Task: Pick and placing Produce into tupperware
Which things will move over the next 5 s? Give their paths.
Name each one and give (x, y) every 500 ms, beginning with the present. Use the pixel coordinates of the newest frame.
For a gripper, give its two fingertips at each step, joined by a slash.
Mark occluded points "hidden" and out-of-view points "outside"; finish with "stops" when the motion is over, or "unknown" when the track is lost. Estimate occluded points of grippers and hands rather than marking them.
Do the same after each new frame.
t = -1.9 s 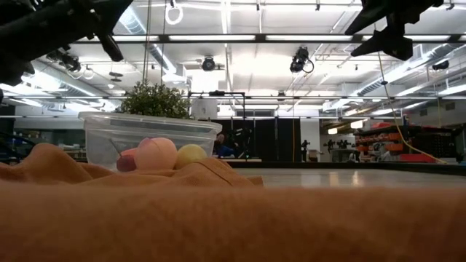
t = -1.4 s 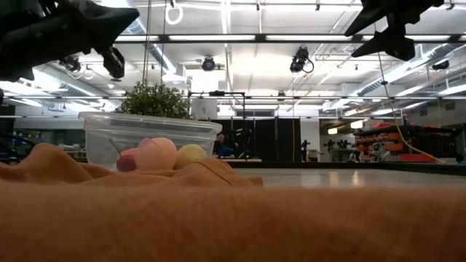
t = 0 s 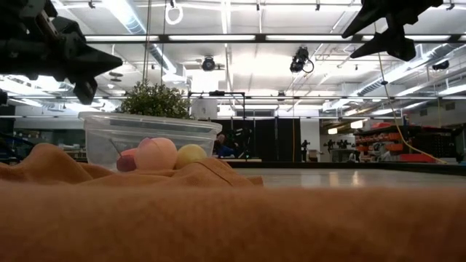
robot's right gripper: (343, 41)/(350, 56) (347, 36)/(351, 48) (382, 2)/(382, 3) outside outside outside (383, 19)/(383, 19) (360, 73)/(360, 73) (365, 68)/(365, 68) stops

